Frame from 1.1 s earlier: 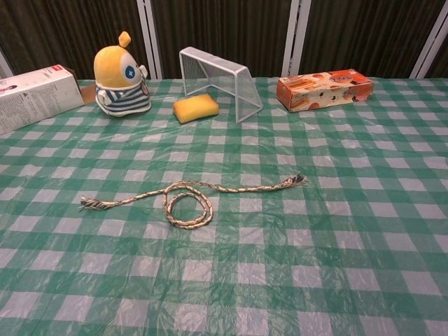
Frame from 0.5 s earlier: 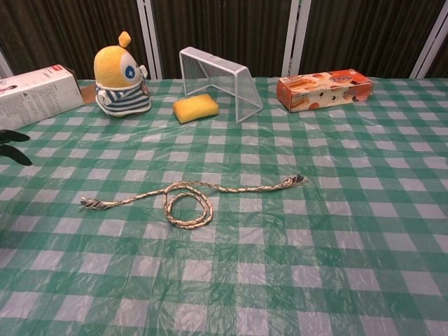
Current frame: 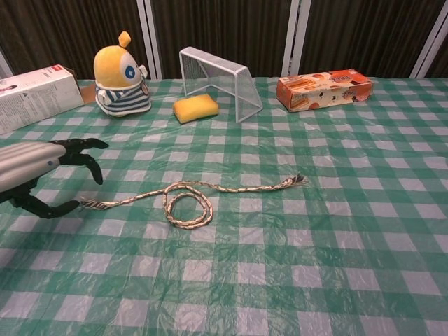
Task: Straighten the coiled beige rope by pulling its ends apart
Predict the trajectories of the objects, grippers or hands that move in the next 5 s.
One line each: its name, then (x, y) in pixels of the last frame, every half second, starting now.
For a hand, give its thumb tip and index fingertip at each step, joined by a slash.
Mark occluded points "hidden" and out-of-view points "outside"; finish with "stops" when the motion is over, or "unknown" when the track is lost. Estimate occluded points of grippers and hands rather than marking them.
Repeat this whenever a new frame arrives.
beige braided rope: (192, 199) (192, 199) (191, 199) (188, 199) (179, 199) (172, 198) (170, 198) (169, 197) (172, 191) (206, 182) (216, 170)
left robot hand: (78, 203)/(100, 183) (98, 206)/(111, 194) (96, 211)/(104, 202) (90, 209)/(89, 204) (73, 202)/(70, 197) (57, 196)/(54, 192) (54, 195)/(50, 191) (47, 193)/(43, 189) (20, 182)/(18, 177) (0, 172)/(0, 167) (0, 179)/(0, 174)
right robot hand: outside outside outside outside (388, 176)/(368, 147) (296, 179)/(279, 161) (284, 186)/(277, 178) (290, 182)/(291, 177) (325, 160)/(327, 155) (396, 146)/(400, 140) (438, 151)/(440, 146)

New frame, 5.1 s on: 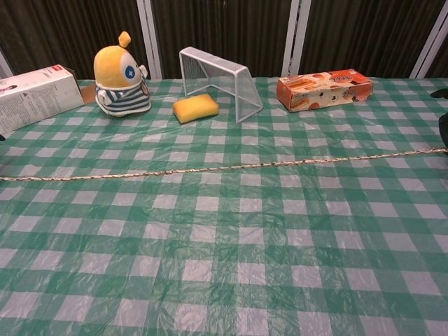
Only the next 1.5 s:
beige braided rope: (218, 168) (221, 184) (220, 187) (218, 188)
left robot hand: (0, 181)/(0, 176) (0, 190)/(0, 183) (0, 196)/(0, 181) outside
right robot hand: (447, 153)/(447, 147) (444, 167)/(447, 159) (447, 183)/(447, 165) outside

